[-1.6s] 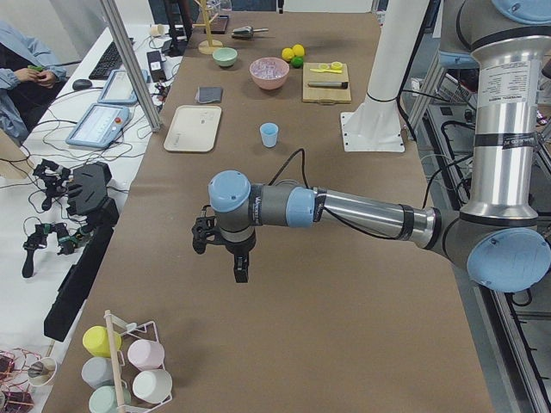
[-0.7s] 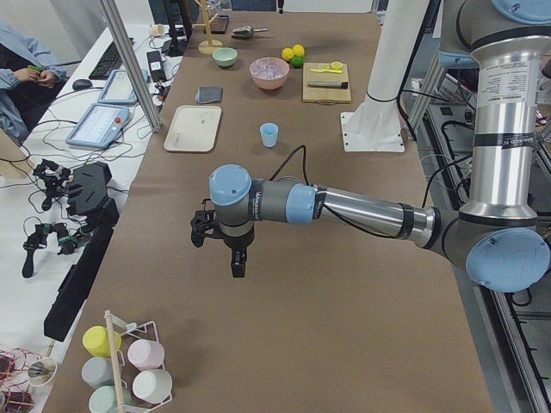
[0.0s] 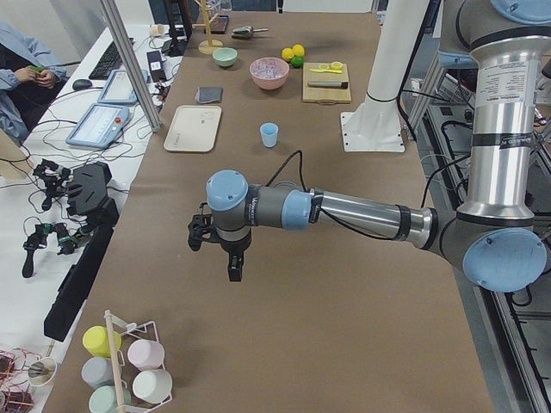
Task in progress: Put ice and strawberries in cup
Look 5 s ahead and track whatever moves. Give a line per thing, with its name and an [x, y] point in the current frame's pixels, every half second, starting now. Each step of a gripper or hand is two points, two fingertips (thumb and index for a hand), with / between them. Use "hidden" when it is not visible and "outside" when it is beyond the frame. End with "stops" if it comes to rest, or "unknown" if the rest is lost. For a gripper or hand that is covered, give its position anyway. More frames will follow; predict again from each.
clear ice cube: hidden hidden hidden hidden hidden hidden hidden hidden [274, 72] [272, 76] [268, 84]
robot's left gripper: [237, 277]/[240, 248] [219, 266]/[225, 238] [218, 263]/[225, 235] stops
robot's right gripper: [280, 13]/[280, 5] [272, 10]/[273, 3] [268, 22]/[271, 15] [268, 52]/[273, 45] [273, 69]/[278, 60] [277, 76]/[280, 68] [279, 79]/[281, 72] [281, 79]/[283, 75] [277, 74]/[278, 72] [269, 73]/[270, 71] [265, 86]/[267, 83]

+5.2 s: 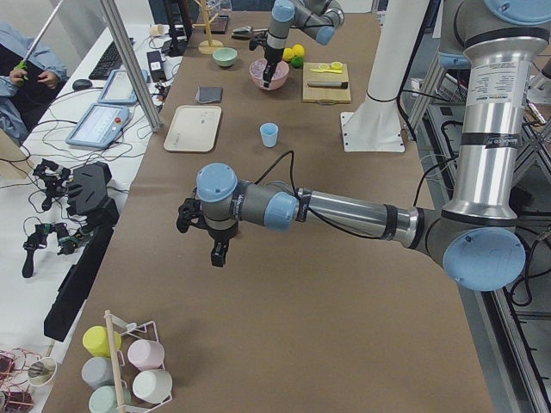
clear ice cube: [266, 87] [268, 107] [269, 120] hidden hidden hidden hidden hidden hidden hidden hidden
hand on the left: [23, 69]/[28, 74] [17, 65]/[22, 71] [17, 59]/[22, 65] [24, 52]/[30, 58] [29, 54]/[35, 61] [33, 56]/[38, 62] [33, 58]/[38, 64] stops
robot's left gripper: [222, 263]/[230, 235] [222, 263]/[230, 235] [224, 264]/[231, 236] [226, 266]/[233, 237] [228, 267]/[235, 239] [229, 269]/[237, 241] [231, 271]/[239, 242] stops
robot's right gripper: [266, 95]/[268, 93] [269, 118]/[271, 115] [269, 126]/[271, 123] [263, 124]/[267, 120] [258, 115]/[267, 104] [263, 87]/[267, 75] [265, 71]/[265, 60] [264, 70]/[264, 59] [267, 76]/[267, 65] [272, 79]/[271, 70] [273, 80]/[272, 72]

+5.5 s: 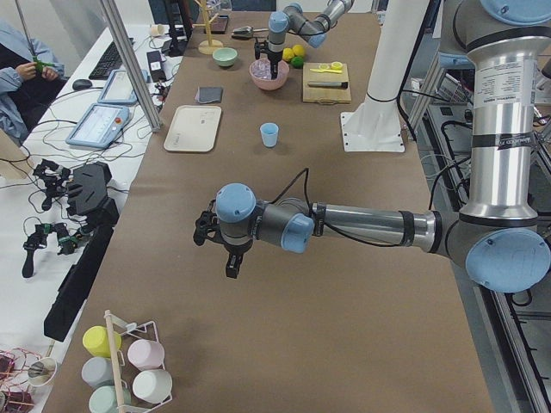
clear ice cube: hidden hidden [271, 76] [263, 75] [263, 79] [264, 103] hidden hidden hidden hidden hidden
robot's left gripper: [235, 272]/[243, 244] [235, 272]/[243, 244] [235, 272]/[243, 244] [235, 272]/[243, 244] [235, 272]/[243, 244] [235, 271]/[243, 244] [235, 272]/[243, 244] [235, 272]/[243, 244] [230, 267]/[238, 239] [215, 249]/[223, 222] [214, 227]/[222, 203]
robot's right gripper: [273, 81]/[272, 75] [272, 80]/[272, 75] [270, 77]/[269, 73] [264, 75]/[265, 72] [263, 86]/[264, 84] [265, 109]/[267, 106] [269, 125]/[271, 122] [266, 127]/[272, 118] [257, 106]/[264, 94] [258, 69]/[260, 58] [258, 43]/[257, 32]

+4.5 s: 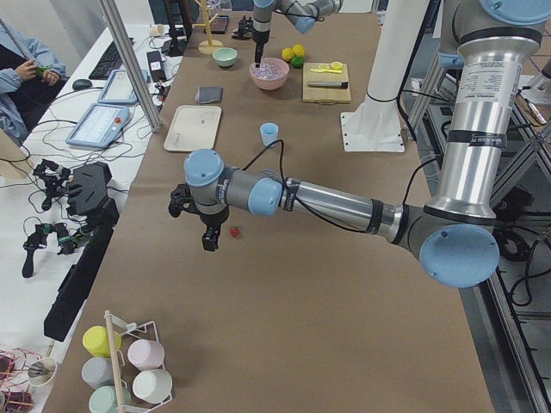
robot's left gripper: [215, 249]/[223, 222] [214, 227]/[222, 203] [211, 214]/[221, 192] [209, 212]/[220, 192] [207, 208]/[217, 187] [219, 216]/[231, 198] [224, 237]/[236, 220] [228, 240]/[241, 223] [229, 239]/[239, 226] [228, 235]/[237, 225] [230, 235]/[235, 229]
robot's right gripper: [258, 69]/[260, 58] [258, 43]/[257, 32] [269, 16]/[266, 7] [276, 6]/outside stops

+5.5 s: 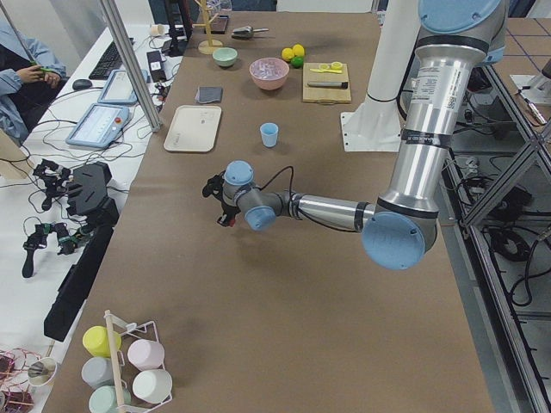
hand on the left: [38, 66]/[43, 72] [39, 68]/[45, 72] [39, 68]/[45, 73] [39, 68]/[45, 73] [39, 68]/[44, 73] [39, 68]/[44, 73] [39, 68]/[44, 73] [39, 67]/[44, 72] [32, 63]/[36, 65] [22, 56]/[24, 54] [12, 49]/[12, 43]
hand on the right: [47, 73]/[44, 79] [47, 73]/[45, 79] [47, 74]/[45, 79] [47, 74]/[45, 79] [47, 74]/[45, 79] [47, 74]/[45, 79] [47, 74]/[44, 79] [47, 74]/[44, 79] [41, 70]/[38, 75] [31, 63]/[28, 68] [21, 57]/[18, 62]
robot's left gripper: [226, 222]/[231, 216] [235, 177]/[239, 171] [254, 139]/[256, 132] [268, 120]/[270, 113] [266, 121]/[268, 114] [262, 122]/[265, 115] [260, 127]/[267, 107] [246, 146]/[252, 126] [224, 195]/[233, 172] [227, 259]/[235, 232] [236, 303]/[245, 274]
robot's right gripper: [275, 5]/outside [275, 5]/outside [276, 5]/outside [276, 5]/outside [276, 5]/outside [276, 5]/outside [276, 5]/outside [280, 5]/outside [288, 5]/outside stops

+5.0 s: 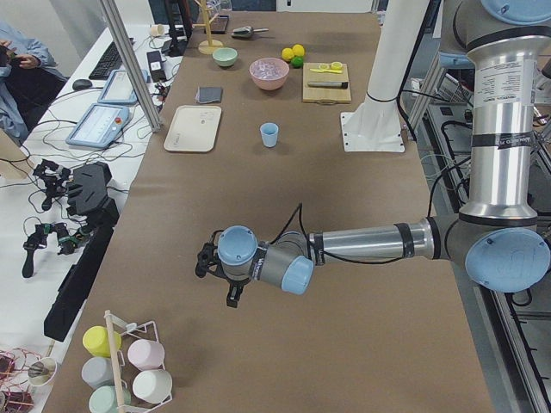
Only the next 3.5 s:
hand on the left: [11, 48]/[11, 42] [12, 49]/[14, 47] [13, 50]/[17, 53] [15, 52]/[20, 56] [17, 53]/[23, 58] [19, 55]/[25, 60] [20, 58]/[25, 63] [21, 61]/[26, 66]
hand on the right: [20, 56]/[17, 61] [21, 58]/[18, 63] [22, 59]/[19, 65] [23, 60]/[20, 66] [25, 60]/[21, 67] [30, 63]/[28, 70] [43, 72]/[44, 79] [56, 80]/[61, 87]
robot's left gripper: [237, 305]/[246, 276] [245, 308]/[253, 278] [249, 312]/[255, 281] [249, 312]/[255, 280] [254, 316]/[260, 284] [259, 320]/[264, 288] stops

